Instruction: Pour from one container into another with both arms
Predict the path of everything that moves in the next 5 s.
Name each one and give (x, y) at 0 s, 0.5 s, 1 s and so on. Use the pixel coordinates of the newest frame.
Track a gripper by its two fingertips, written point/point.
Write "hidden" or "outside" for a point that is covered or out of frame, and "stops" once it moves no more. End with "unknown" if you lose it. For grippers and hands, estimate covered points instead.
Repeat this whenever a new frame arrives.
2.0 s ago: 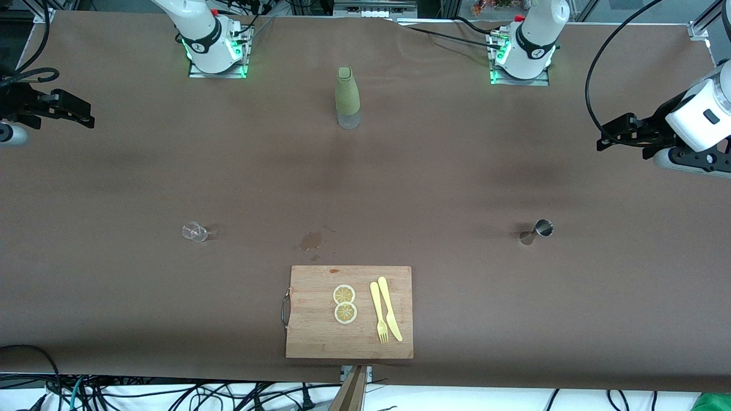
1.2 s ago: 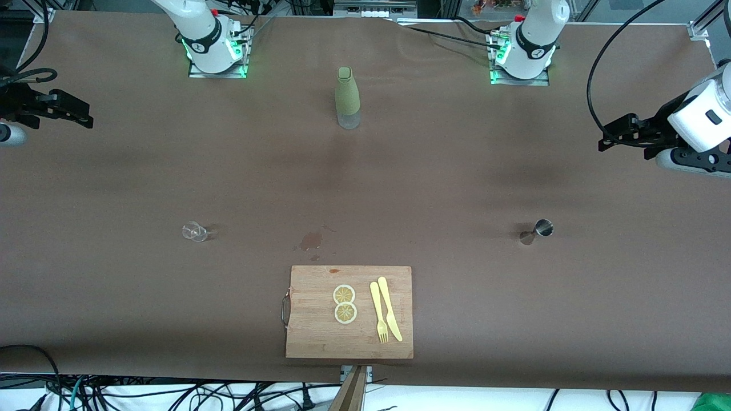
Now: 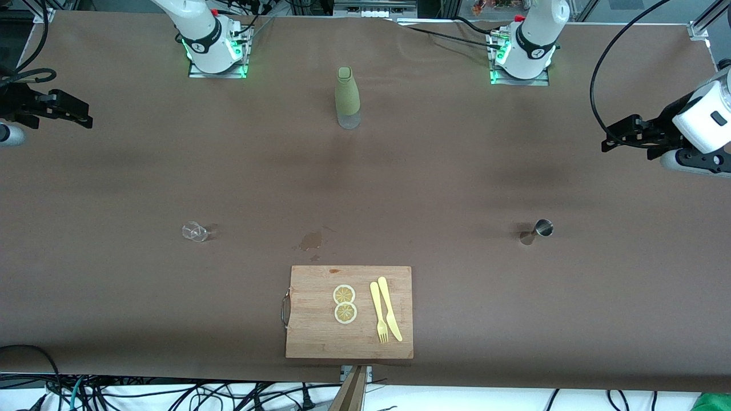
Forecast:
robot's left gripper: (604, 147)/(646, 154) (606, 149)/(648, 155) (605, 150)/(646, 156) (607, 155)/(648, 163) (612, 178)/(651, 190) (610, 192)/(645, 208) (600, 199)/(629, 220) (586, 208)/(606, 232) (569, 214)/(583, 242) (558, 221)/(572, 251) (546, 225)/(561, 254)
robot's right gripper: (38, 124)/(88, 124) (38, 124)/(87, 124) (36, 123)/(85, 124) (34, 123)/(83, 124) (26, 122)/(76, 124) (37, 140)/(84, 142) (56, 154)/(100, 155) (59, 174)/(101, 161) (79, 198)/(107, 174) (115, 211)/(134, 182) (143, 225)/(157, 194)

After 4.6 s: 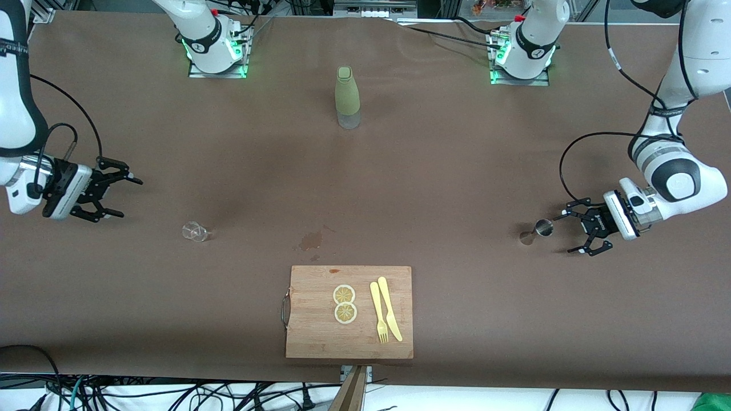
metal jigger: (537, 232) (537, 232) (537, 232) (537, 232) (537, 232) (537, 232) (521, 231) (504, 231) (465, 223) (422, 215) (385, 203)
robot's left gripper: (555, 222)/(569, 251) (543, 225)/(558, 253) (525, 222)/(538, 250) (521, 224)/(533, 250) (522, 233)/(527, 243) (523, 235)/(526, 241) (525, 237)/(528, 244) (494, 233)/(496, 240) (440, 225)/(441, 233) (408, 217)/(409, 224) (378, 205)/(378, 212)
robot's right gripper: (122, 214)/(139, 184) (148, 225)/(160, 194) (149, 225)/(160, 193) (159, 227)/(169, 196) (162, 229)/(171, 197) (158, 246)/(167, 215) (170, 246)/(176, 216) (180, 247)/(185, 217) (189, 247)/(194, 217) (199, 246)/(203, 216) (203, 245)/(206, 216)

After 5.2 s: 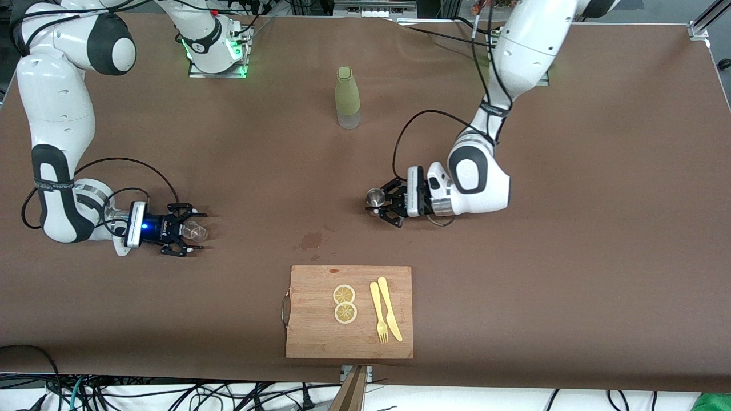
small clear glass: (195, 232) (195, 232) (195, 233) (195, 234) (195, 243) (205, 250) (226, 249) (253, 249) (257, 248) (265, 243) (273, 238)
metal jigger: (375, 201) (340, 201) (331, 203) (322, 206) (320, 207) stops
robot's left gripper: (366, 203)/(366, 210) (336, 203)/(336, 210) (324, 203)/(324, 210) (318, 208)/(318, 215) stops
robot's right gripper: (203, 246)/(206, 216) (208, 246)/(212, 218) (212, 242)/(214, 224) (213, 241)/(215, 228) (212, 250)/(214, 236) (224, 258)/(224, 243) (246, 253)/(245, 238) (272, 252)/(270, 237) (274, 250)/(272, 235) (282, 241)/(279, 226) (292, 236)/(289, 221)

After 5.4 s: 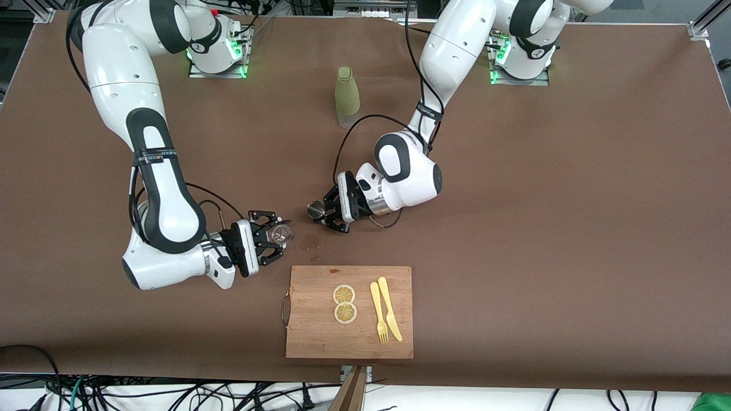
small clear glass: (280, 234) (285, 230) (290, 225) (294, 224) (296, 223) (299, 222) stops
robot's right gripper: (293, 236)/(290, 221) (296, 231)/(294, 217) (299, 227)/(296, 212) (302, 224)/(299, 210) (301, 223)/(299, 209) (305, 223)/(303, 209) (304, 224)/(302, 209) stops

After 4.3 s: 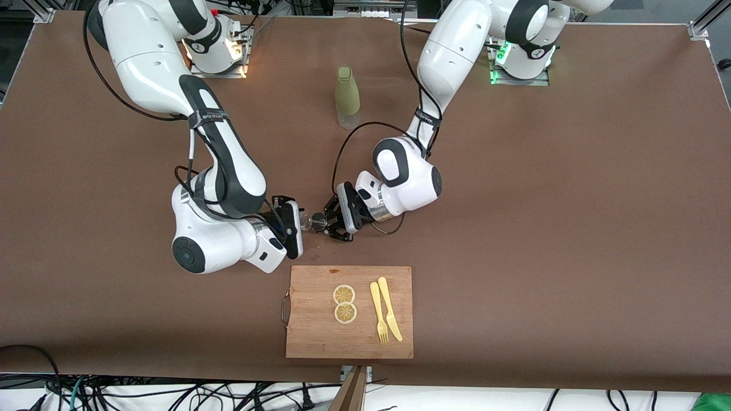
small clear glass: (303, 223) (303, 223) (304, 223) (305, 223) (299, 226) (286, 229) (271, 234) (247, 238) (214, 243) (194, 244) (196, 243)
metal jigger: (319, 224) (319, 224) (319, 224) (319, 224) (321, 226) (324, 231) (338, 239) (397, 237) (460, 225) (507, 214) (528, 213)
robot's left gripper: (316, 224)/(318, 231) (316, 225)/(318, 231) (316, 225)/(318, 231) (316, 225)/(318, 231) (317, 225)/(319, 232) (318, 226)/(320, 233) (332, 240)/(333, 247) (386, 236)/(385, 244) (446, 222)/(444, 229) (494, 210)/(492, 216) (521, 209)/(518, 215)
robot's right gripper: (303, 224)/(301, 210) (299, 225)/(298, 211) (299, 225)/(298, 211) (302, 224)/(301, 209) (302, 224)/(301, 209) (297, 229)/(295, 214) (282, 238)/(279, 222) (262, 243)/(259, 228) (232, 250)/(230, 235) (212, 254)/(213, 239) (215, 252)/(216, 238)

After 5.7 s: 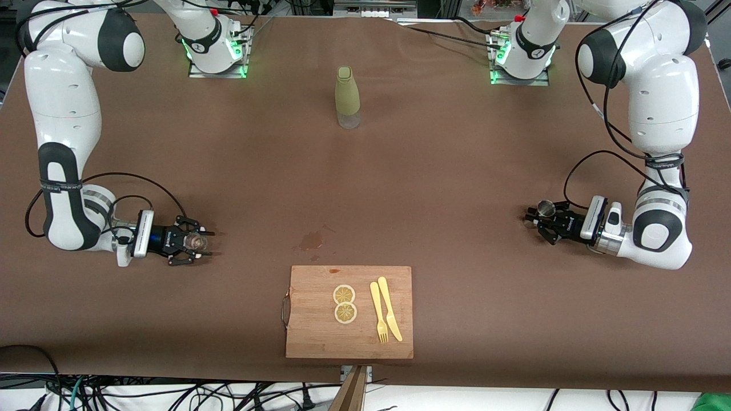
robot's left gripper: (527, 211)/(525, 217) (530, 209)/(526, 220) (540, 204)/(531, 229) (568, 218)/(562, 244) (624, 219)/(621, 251) (663, 186)/(673, 227) (663, 148)/(699, 183) (643, 125)/(692, 137) (634, 126)/(683, 133) stops
robot's right gripper: (211, 253)/(214, 234) (202, 257)/(206, 229) (170, 255)/(176, 225) (132, 255)/(137, 222) (103, 254)/(110, 223) (88, 237)/(102, 215) (59, 199)/(95, 191) (30, 148)/(74, 146) (70, 144)/(115, 144) (39, 135)/(87, 136) (36, 132)/(85, 133)

